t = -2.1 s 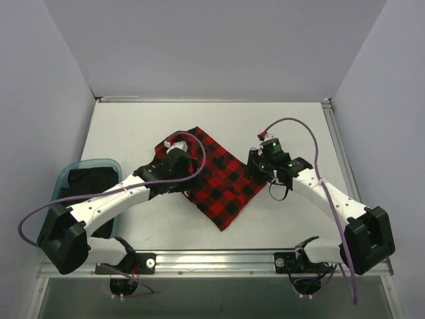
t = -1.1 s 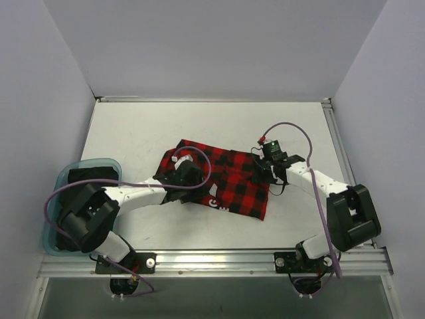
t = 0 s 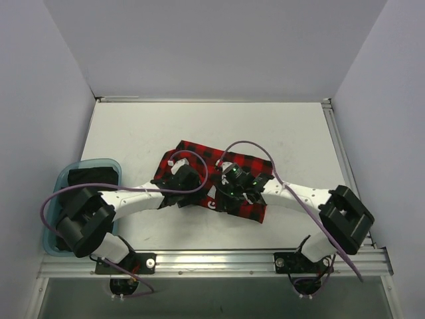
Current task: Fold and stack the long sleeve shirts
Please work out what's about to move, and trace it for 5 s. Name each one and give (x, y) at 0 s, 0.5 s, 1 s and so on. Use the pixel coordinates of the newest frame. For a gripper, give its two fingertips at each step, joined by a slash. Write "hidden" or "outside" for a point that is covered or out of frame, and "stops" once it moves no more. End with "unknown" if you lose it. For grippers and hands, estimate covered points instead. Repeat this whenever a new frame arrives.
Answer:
red and black plaid shirt: (215, 181) (215, 181) (215, 180) (209, 176) (209, 172) (209, 171) (209, 171) (209, 171) (211, 173) (211, 175) (216, 181)
left gripper: (203, 192)/(195, 203) (222, 162)/(227, 180) (224, 180)/(223, 193) (221, 176)/(218, 187) (235, 192)/(243, 199) (245, 196)/(253, 203) (246, 200)/(253, 206) (240, 199)/(248, 203) (238, 190)/(250, 202) (241, 190)/(252, 202) (234, 175)/(239, 192)
right gripper: (218, 207)/(228, 211) (256, 168)/(263, 178) (250, 181)/(260, 187) (258, 174)/(267, 180) (269, 185)/(277, 191) (271, 196)/(279, 202) (267, 195)/(278, 208) (264, 185)/(271, 208) (266, 173)/(268, 203) (266, 176)/(267, 197) (265, 176)/(269, 188)

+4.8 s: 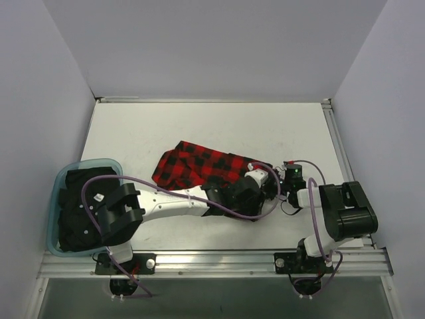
red and black plaid shirt: (211, 178) (224, 185) (245, 191) (245, 193) (240, 196) (235, 196) stops
left gripper: (256, 191)/(260, 203) (191, 143)/(199, 170) (185, 179)/(190, 195) (195, 187)/(197, 199) (201, 191)/(202, 200) (201, 194)/(203, 201) (201, 195)/(203, 202) (201, 195)/(203, 203) (201, 195)/(203, 203) (192, 182)/(201, 193) (206, 169)/(212, 176)
right gripper: (264, 179)/(266, 193) (268, 170)/(274, 176) (281, 164)/(289, 168) (268, 165)/(276, 167) (240, 169)/(247, 172) (208, 182)/(216, 184) (203, 184)/(210, 187) (203, 194)/(215, 192) (206, 201)/(224, 199) (225, 179)/(231, 193) (229, 193)/(240, 201)

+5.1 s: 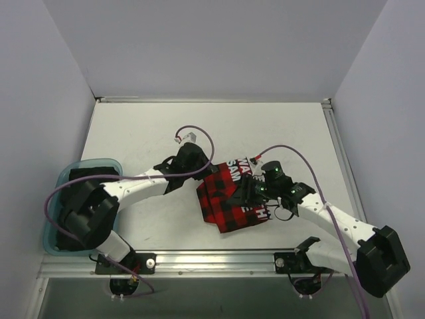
red and black plaid shirt: (234, 195) (231, 194) (224, 186) (223, 184) (224, 184) (224, 183) (223, 183) (223, 183) (223, 183) (220, 177) (220, 175)
left gripper: (212, 166)/(216, 171) (205, 169)/(208, 175) (202, 151)/(208, 159) (194, 134)/(208, 154) (202, 177)/(205, 192) (207, 187)/(205, 196) (207, 161)/(209, 168) (209, 165)/(208, 173) (212, 182)/(205, 193) (198, 148)/(197, 167) (205, 156)/(203, 174)
right gripper: (228, 201)/(242, 205) (214, 223)/(230, 222) (206, 209)/(222, 210) (219, 188)/(236, 193) (228, 197)/(245, 202) (233, 189)/(249, 195) (236, 163)/(250, 171) (242, 175)/(254, 181) (250, 204)/(260, 205) (208, 212)/(220, 210) (233, 177)/(246, 179)

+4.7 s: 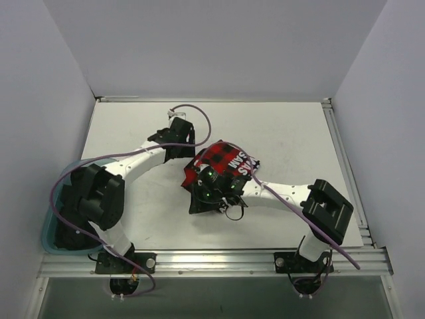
red and black plaid shirt: (219, 174) (221, 176) (218, 175) (215, 175) (212, 177) (210, 178) stops
left gripper: (193, 133)/(193, 156) (212, 168)/(208, 183) (197, 171)/(194, 184) (189, 175)/(186, 185) (208, 185)/(215, 186) (228, 195)/(243, 188) (234, 201)/(252, 194) (234, 198)/(249, 193) (231, 188)/(241, 184) (229, 186)/(238, 183) (228, 185)/(237, 181)
right gripper: (190, 213)/(204, 210) (254, 160)/(266, 164) (251, 174)/(263, 176) (251, 186)/(262, 187) (260, 187)/(276, 194) (269, 188)/(289, 201) (274, 190)/(293, 205) (273, 188)/(289, 206) (261, 180)/(271, 203) (237, 173)/(258, 191) (226, 173)/(249, 189)

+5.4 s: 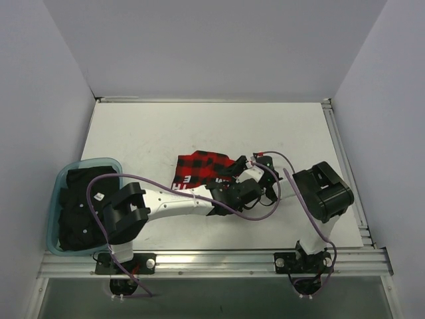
red and black plaid shirt: (207, 178) (220, 177) (246, 171) (274, 165) (270, 167) (258, 170) (253, 172) (252, 173) (253, 172) (254, 172) (251, 175)
left gripper: (228, 184)/(237, 180) (217, 163)/(223, 175) (193, 142)/(195, 172) (168, 149)/(171, 177) (157, 151)/(162, 178) (157, 148)/(165, 175) (157, 145)/(171, 169) (171, 149)/(184, 169) (194, 157)/(200, 172) (217, 165)/(216, 175) (215, 166)/(214, 175)
right gripper: (220, 173)/(244, 188) (242, 175)/(253, 182) (252, 167)/(261, 172) (252, 160)/(260, 165) (234, 170)/(241, 175) (223, 175)/(232, 183) (221, 172)/(234, 185) (222, 174)/(234, 188) (225, 178)/(234, 191) (228, 183)/(233, 195) (225, 187)/(231, 199)

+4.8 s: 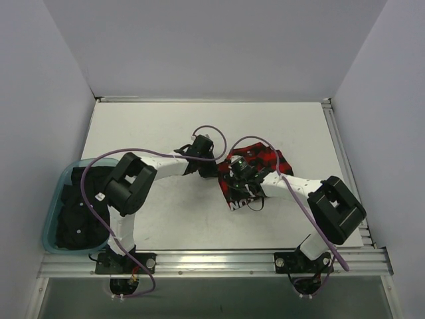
red and black plaid shirt: (254, 175) (248, 177) (242, 177) (237, 177) (234, 177) (234, 177) (233, 177) (231, 178) (229, 179) (228, 179) (226, 176)
left gripper: (217, 166)/(216, 175) (211, 167)/(211, 175) (203, 168)/(203, 175) (194, 164)/(197, 175) (189, 149)/(199, 172) (207, 183)/(206, 197) (210, 194)/(206, 205) (206, 180)/(203, 199) (169, 146)/(178, 170) (148, 142)/(161, 168) (142, 144)/(157, 169)
right gripper: (226, 186)/(232, 199) (225, 188)/(230, 200) (244, 183)/(253, 194) (263, 173)/(277, 184) (263, 154)/(281, 169) (257, 162)/(271, 177) (250, 144)/(266, 159) (251, 144)/(261, 155) (254, 166)/(268, 181) (244, 188)/(256, 203) (233, 188)/(242, 205)

